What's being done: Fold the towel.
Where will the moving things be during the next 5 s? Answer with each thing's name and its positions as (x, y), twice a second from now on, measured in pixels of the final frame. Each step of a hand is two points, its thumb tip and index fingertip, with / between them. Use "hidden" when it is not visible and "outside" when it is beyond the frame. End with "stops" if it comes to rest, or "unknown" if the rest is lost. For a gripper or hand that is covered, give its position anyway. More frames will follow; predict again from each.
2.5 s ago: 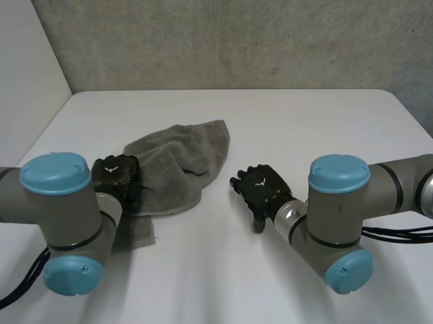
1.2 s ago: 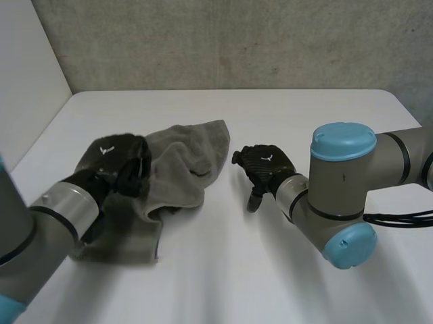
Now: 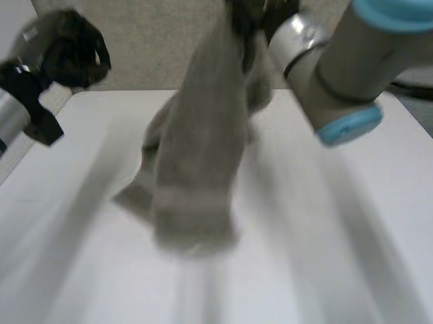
grey towel: (196, 142) (233, 159) (247, 192) (262, 226) (262, 226) (262, 226) (264, 226) (250, 167) (230, 147) (217, 146) (216, 153)
left hand: (96, 77)/(108, 69) (157, 217)/(159, 184) (175, 212)/(174, 171) (157, 188)/(171, 150) (166, 188)/(178, 159) (175, 188)/(184, 168) (184, 193)/(197, 171) (169, 112)/(176, 92) (144, 135)/(149, 119) (127, 170)/(132, 156) (123, 177)/(128, 163)
right hand: (246, 44)/(237, 27) (264, 187)/(246, 164) (265, 242)/(243, 219) (327, 248)/(267, 194) (313, 222)/(273, 185) (299, 196)/(279, 175) (300, 194)/(281, 175) (302, 99)/(288, 79) (294, 136)/(277, 117) (291, 188)/(272, 167) (299, 205)/(283, 178)

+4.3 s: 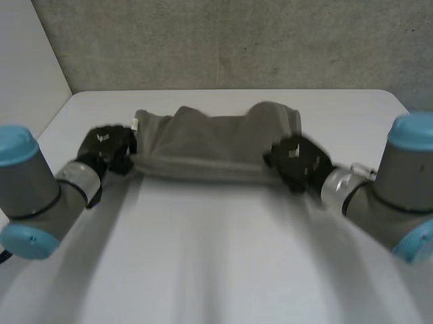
grey towel: (218, 144) (217, 150) (216, 157) (215, 162) (221, 160) (232, 159) (239, 169) (242, 194) (242, 186) (242, 182) (242, 180)
left hand: (129, 167)/(134, 154) (125, 174)/(130, 160) (121, 180)/(126, 166) (118, 186)/(123, 171) (118, 188)/(124, 171) (120, 193)/(127, 173) (111, 182)/(116, 167) (84, 178)/(89, 169) (118, 160)/(124, 147) (137, 155)/(142, 124) (124, 147)/(126, 102)
right hand: (288, 181)/(267, 163) (296, 198)/(279, 174) (303, 216)/(290, 184) (308, 227)/(299, 193) (325, 203)/(319, 181) (361, 182)/(354, 166) (370, 197)/(353, 179) (386, 226)/(353, 208) (351, 181)/(333, 160) (345, 174)/(331, 141) (356, 191)/(334, 147)

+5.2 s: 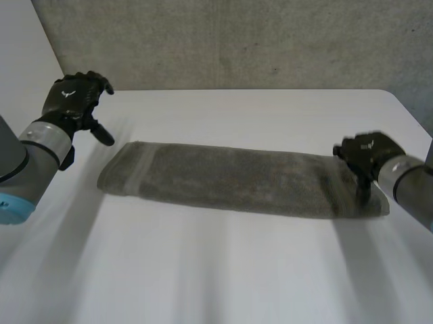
grey towel: (242, 180) (242, 180) (298, 189) (272, 188) (246, 186) (244, 191) (264, 199) (274, 202) stops
left hand: (111, 142)/(112, 93) (106, 173)/(103, 127) (104, 173)/(100, 126) (126, 191)/(129, 144) (147, 208)/(158, 162) (151, 206)/(164, 159) (151, 166)/(157, 114) (174, 176)/(182, 129) (208, 231)/(227, 195) (204, 218)/(216, 197) (197, 227)/(213, 186)
right hand: (363, 201)/(336, 154) (365, 208)/(352, 183) (432, 188)/(425, 169) (381, 203)/(368, 180) (329, 219)/(312, 191) (327, 233)/(305, 208) (293, 211)/(272, 188) (294, 211)/(277, 182) (347, 241)/(331, 203) (349, 239)/(341, 212) (345, 233)/(338, 215)

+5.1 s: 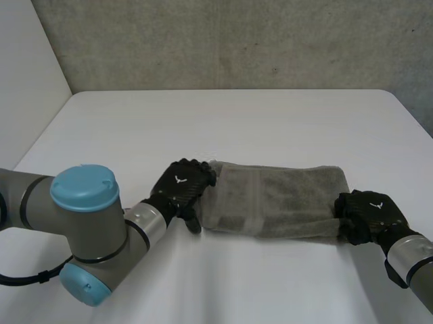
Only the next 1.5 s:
grey towel: (275, 201) (276, 203) (262, 201) (237, 199)
left hand: (196, 231)/(213, 184) (178, 201)/(190, 154) (171, 183)/(178, 135) (160, 161)/(160, 113)
right hand: (344, 232)/(338, 215) (349, 234)/(342, 215) (289, 234)/(274, 212) (191, 251)/(166, 223)

